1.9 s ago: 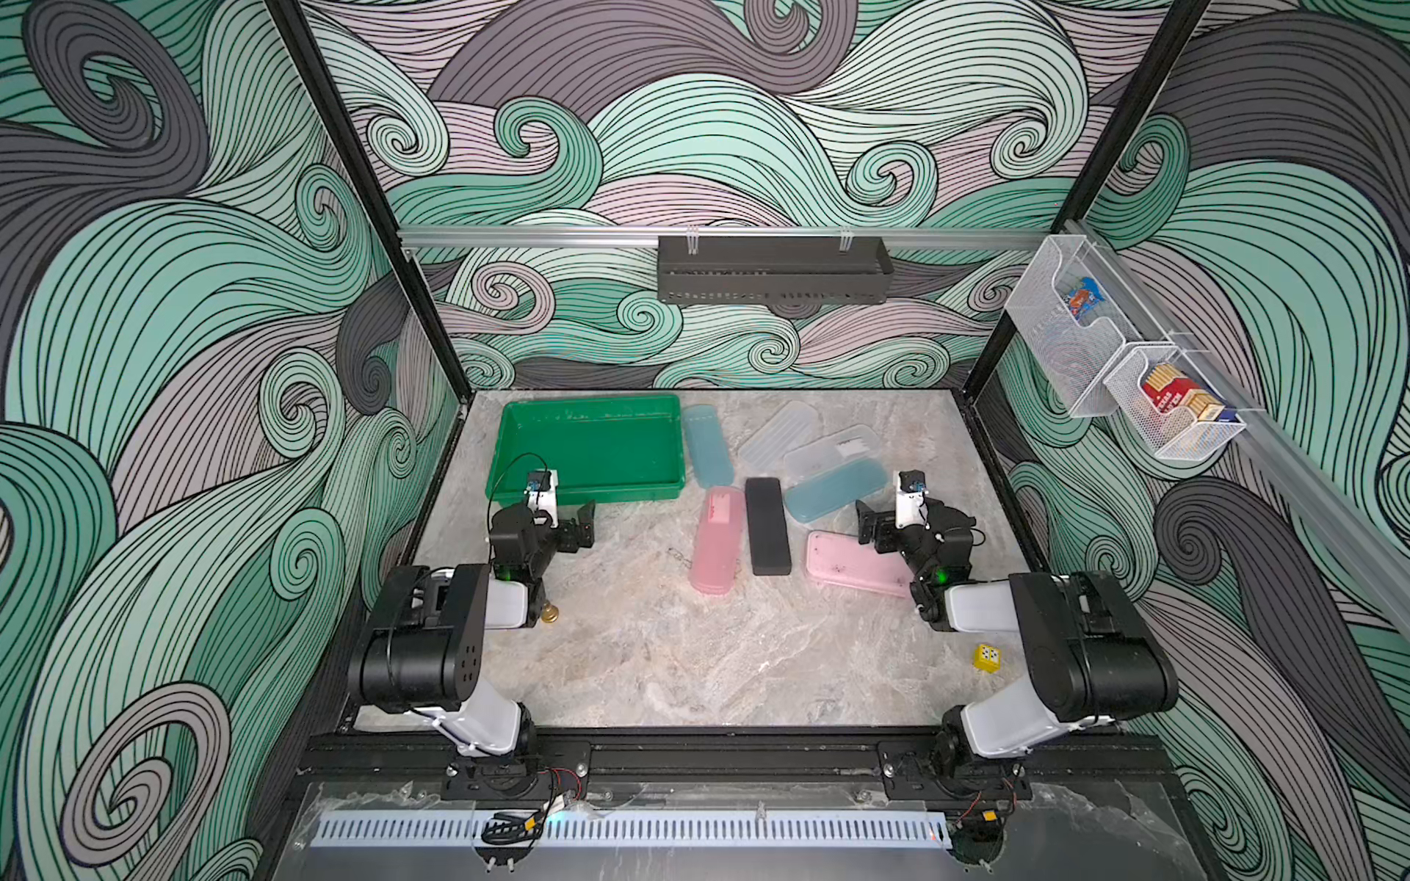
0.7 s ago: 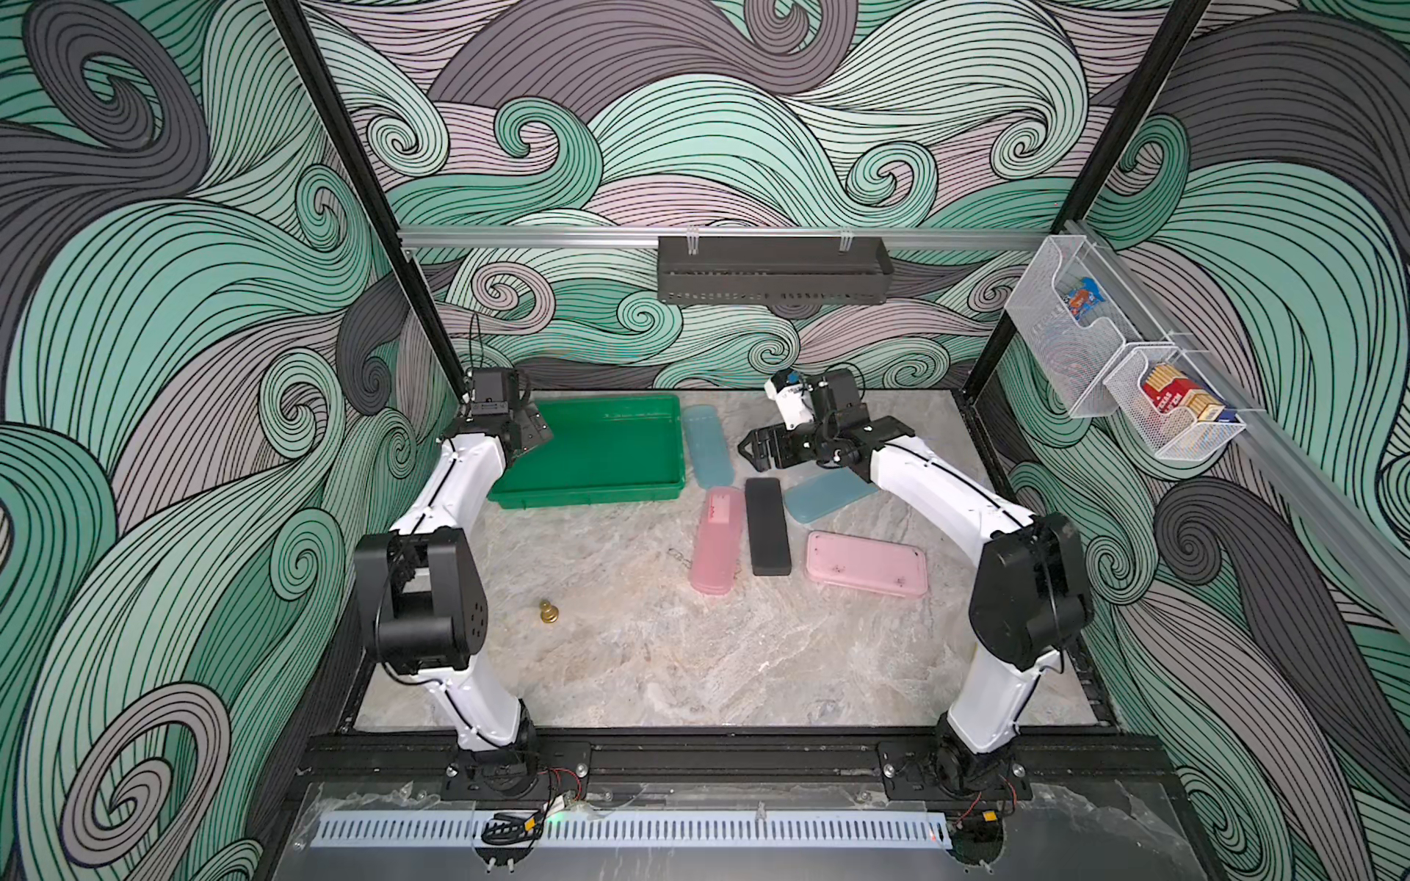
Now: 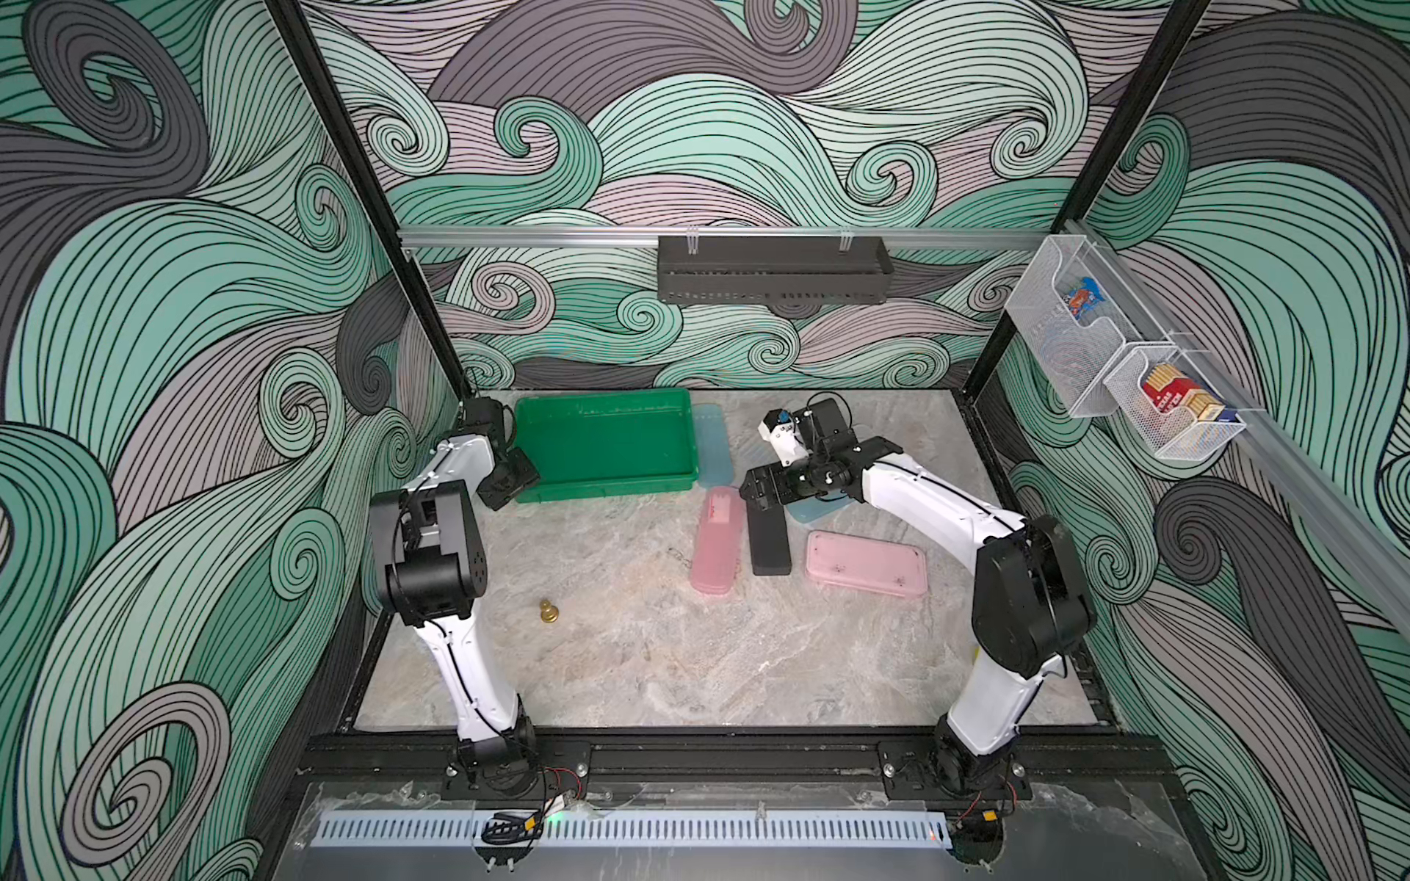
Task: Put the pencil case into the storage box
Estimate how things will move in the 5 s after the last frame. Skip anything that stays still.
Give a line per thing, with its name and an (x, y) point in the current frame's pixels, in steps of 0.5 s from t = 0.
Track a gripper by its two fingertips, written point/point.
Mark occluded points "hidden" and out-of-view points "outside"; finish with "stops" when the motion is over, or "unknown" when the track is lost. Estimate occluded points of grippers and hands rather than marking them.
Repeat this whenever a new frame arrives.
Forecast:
green storage box: (602, 445) (628, 458) stops
translucent pink pencil case: (716, 540) (725, 544) (725, 544) (725, 544) (725, 544) (725, 545) (723, 546) (717, 539) (691, 505) (638, 452) (591, 455)
robot's left gripper: (512, 499)/(535, 483) (531, 508)/(553, 495) (519, 487)/(568, 463) (603, 494)/(655, 485) (685, 537)/(735, 551) (693, 557)/(740, 578) (699, 561)/(737, 581) (693, 552)/(732, 573) (686, 506)/(729, 526) (617, 461)/(659, 465) (564, 473)/(603, 472)
robot's right gripper: (741, 494)/(783, 482) (724, 470)/(764, 461) (770, 493)/(816, 486) (813, 539)/(863, 531) (820, 547)/(872, 543) (829, 549)/(881, 548) (829, 551)/(880, 550) stops

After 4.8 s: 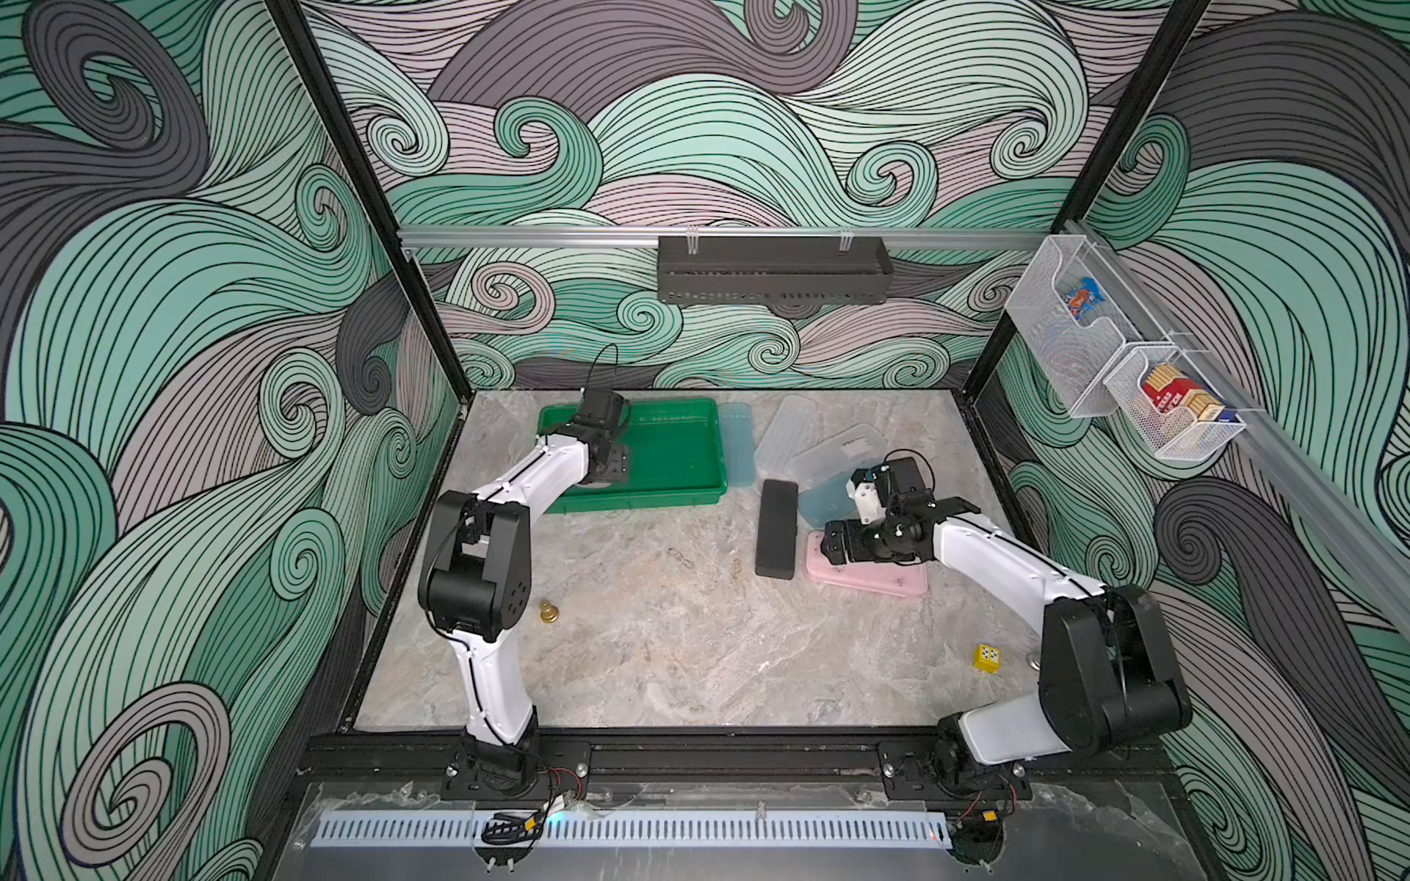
black pencil case: (775, 529) (775, 529) (775, 529) (775, 529) (775, 529) (777, 530) (766, 525) (691, 474) (637, 444) stops
robot's left gripper: (573, 468)/(613, 468) (558, 472)/(607, 472) (621, 465)/(673, 469) (727, 515)/(778, 517) (755, 528)/(807, 534) (755, 542)/(793, 547) (749, 532)/(787, 541) (699, 455)/(740, 460) (617, 455)/(654, 452) (605, 464)/(645, 460) (611, 469)/(655, 465)
robot's right gripper: (822, 549)/(871, 548) (820, 550)/(869, 549) (821, 550)/(870, 549) (851, 551)/(901, 558) stops

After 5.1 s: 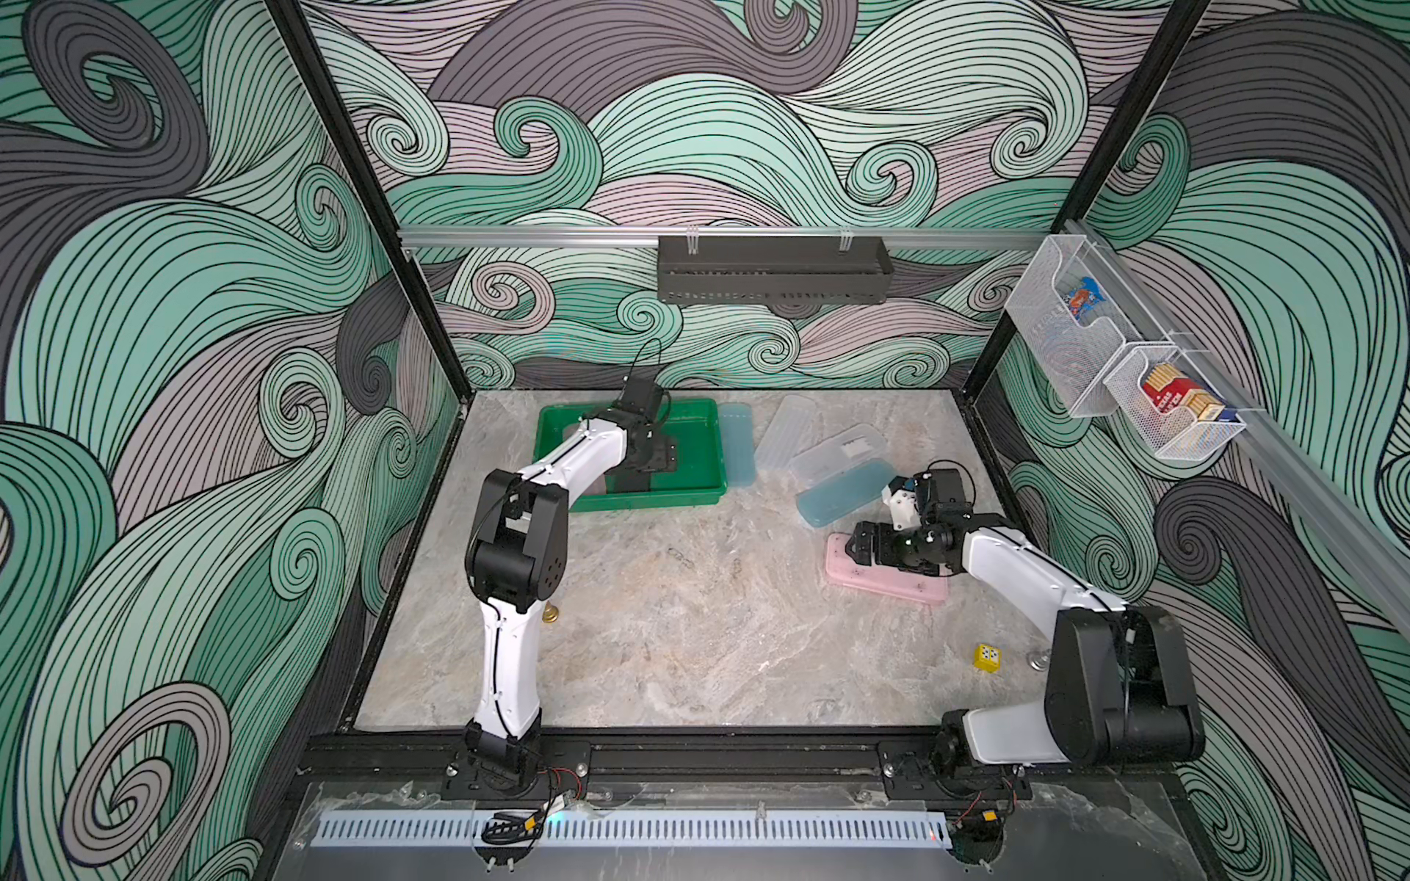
translucent pink pencil case: (584, 458) (583, 458) (582, 458) (578, 459) (571, 460) (568, 460) (563, 460) (548, 462) stops
black pencil case: (632, 454) (632, 454) (631, 455) (625, 457) (612, 460) (604, 463) (598, 463) (585, 464) stops
robot's left gripper: (626, 463)/(670, 461) (652, 462)/(693, 459) (637, 466)/(679, 463) (608, 477)/(650, 476) (575, 489)/(618, 488) (633, 454)/(654, 453) (632, 469)/(643, 468) (600, 474)/(614, 470) (605, 462)/(643, 449) (588, 506)/(627, 490) (587, 500)/(626, 484)
robot's right gripper: (846, 550)/(894, 558) (845, 550)/(893, 559) (845, 550)/(892, 558) (841, 550)/(888, 557) (839, 552)/(886, 559) (836, 552)/(883, 558) (836, 551)/(883, 557) (836, 551)/(883, 557) (772, 498)/(818, 492) (725, 481)/(769, 473) (718, 466)/(761, 457)

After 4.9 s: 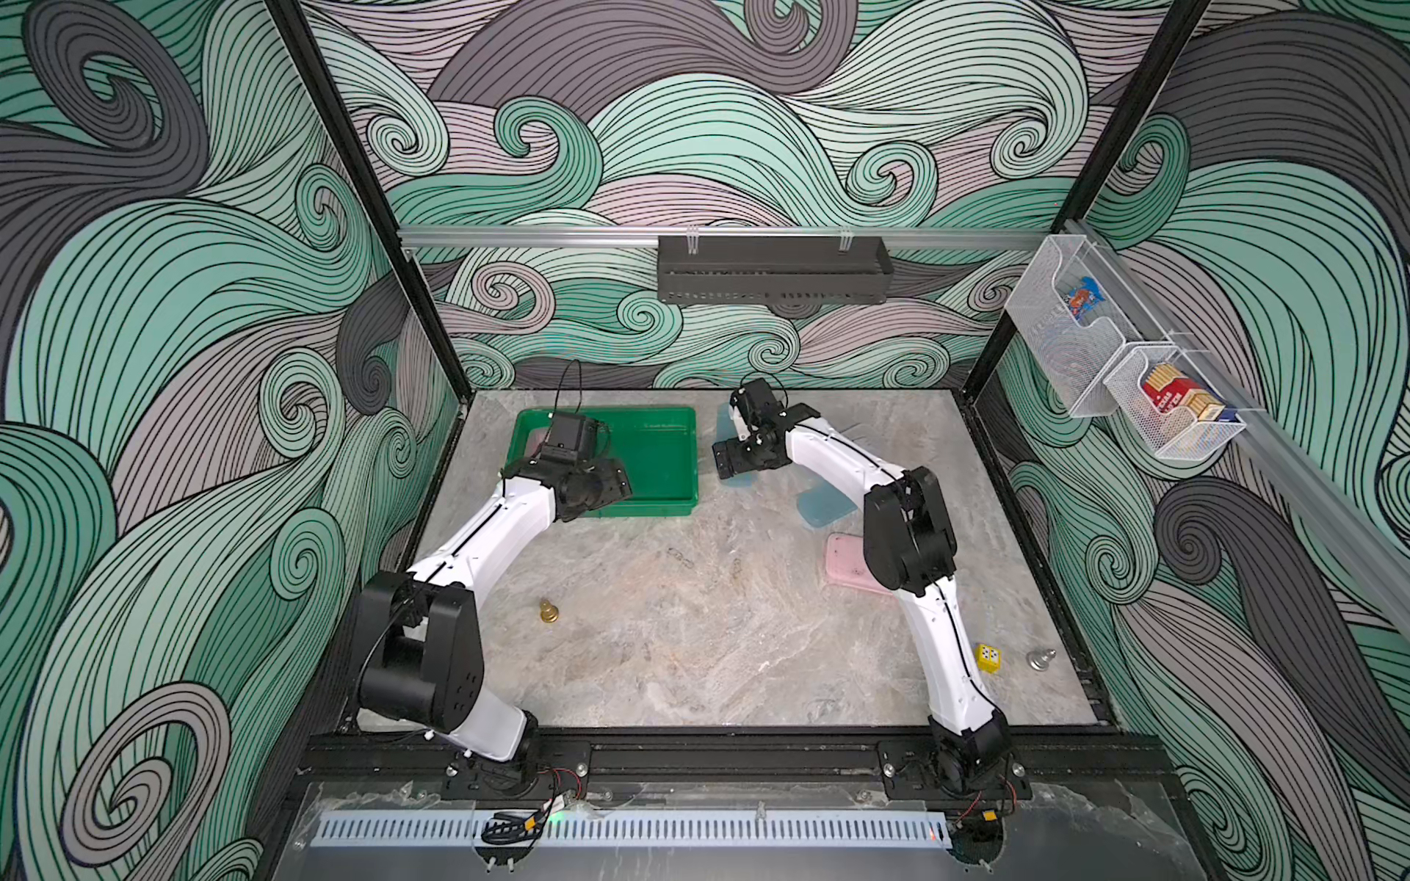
translucent blue pencil case: (736, 443) (736, 445) (731, 445) (726, 445) (723, 445) (723, 445) (723, 444) (723, 440) (724, 440) (738, 456) (751, 476)
clear pencil case: (786, 436) (791, 438) (789, 447) (786, 456) stops
robot's left gripper: (587, 500)/(626, 484) (587, 502)/(626, 486) (587, 506)/(626, 490) (585, 517)/(625, 501) (585, 520)/(624, 504) (585, 522)/(624, 506) (584, 522)/(624, 506) (582, 523)/(622, 508) (582, 526)/(621, 510) stops
robot's right gripper: (719, 467)/(762, 458) (718, 470)/(761, 460) (718, 472)/(761, 460) (718, 481)/(761, 467) (730, 489)/(759, 477) (736, 522)/(780, 504) (707, 465)/(749, 447) (706, 468)/(745, 450) (710, 467)/(743, 451) (730, 486)/(755, 473) (738, 524)/(780, 506)

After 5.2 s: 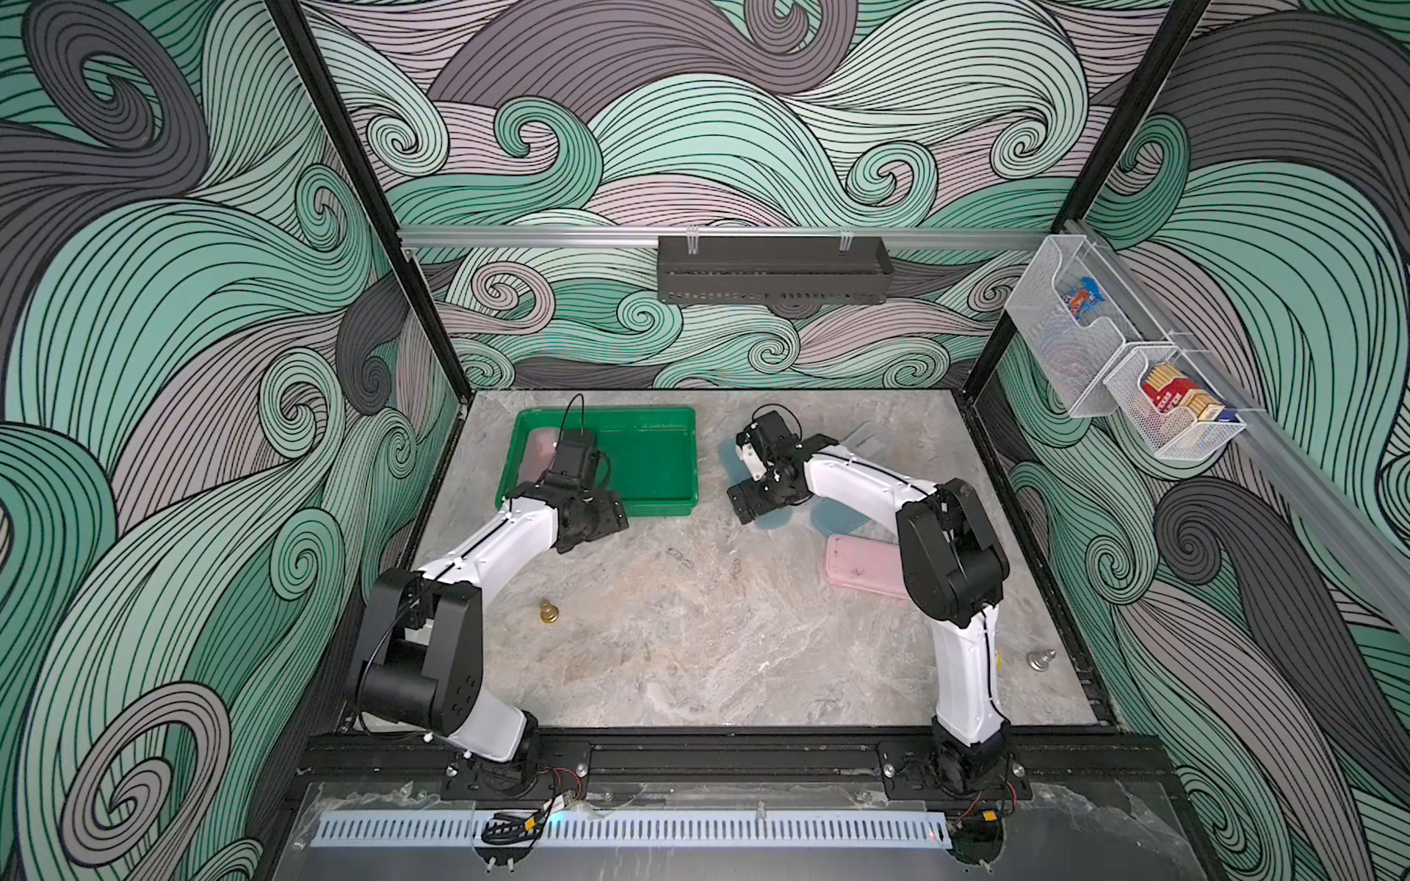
robot's right gripper: (737, 511)/(780, 493) (735, 492)/(774, 471) (736, 496)/(773, 473) (728, 520)/(765, 496) (727, 523)/(763, 501) (733, 519)/(763, 502) (724, 496)/(767, 480) (726, 520)/(766, 499) (729, 522)/(760, 506) (747, 534)/(778, 520) (727, 483)/(760, 473)

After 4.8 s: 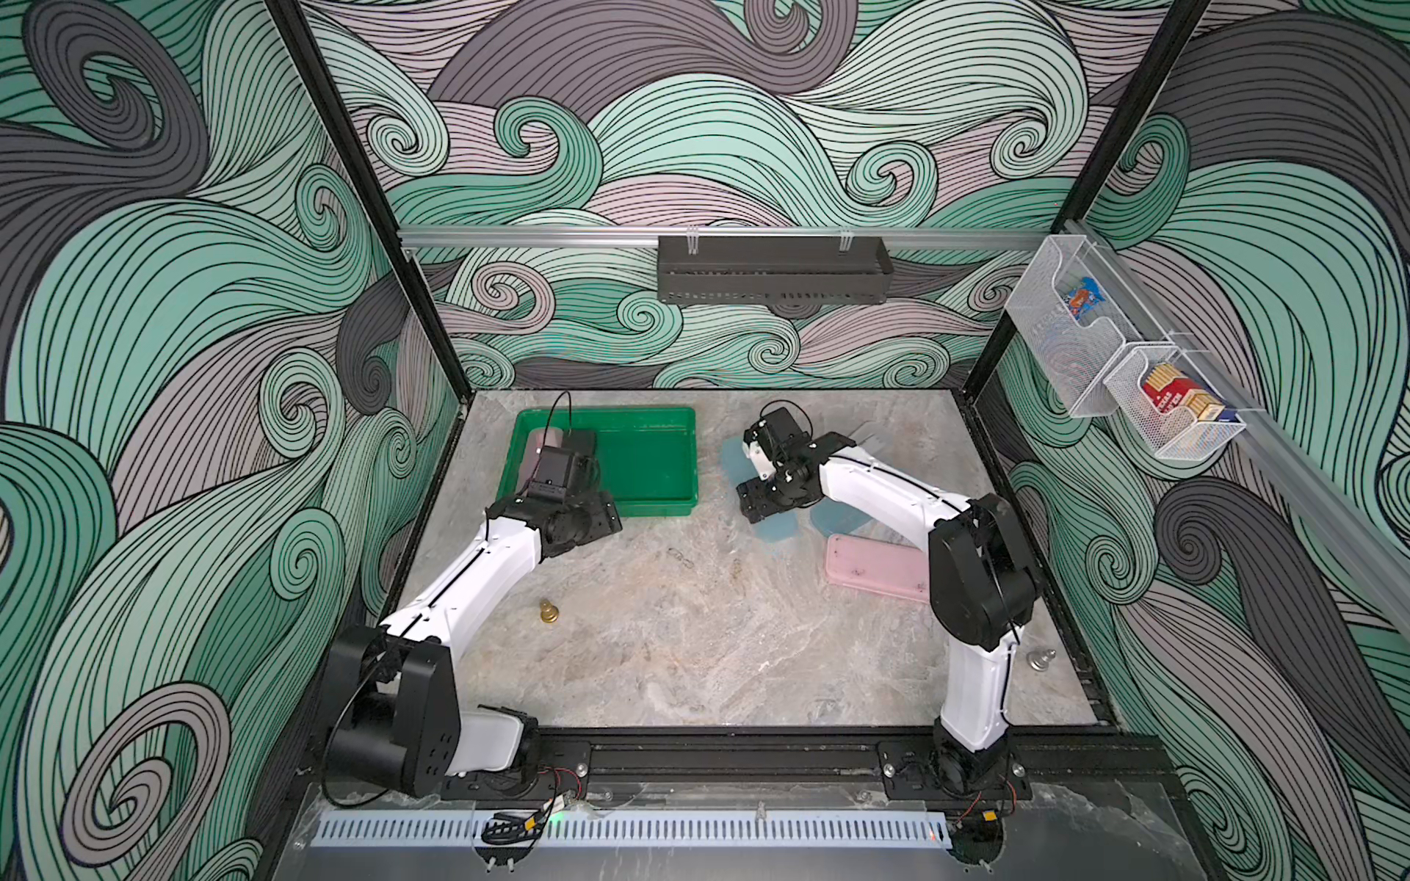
translucent blue pencil case: (760, 487) (690, 434) (659, 449) stops
robot's right gripper: (745, 509)/(778, 498) (675, 457)/(707, 449) (645, 463)/(677, 462) (645, 461)/(681, 463) (641, 464)/(687, 464) (746, 425)/(794, 416) (770, 474)/(809, 456) (768, 489)/(803, 468) (763, 493)/(795, 471) (752, 508)/(785, 486) (748, 512)/(778, 491)

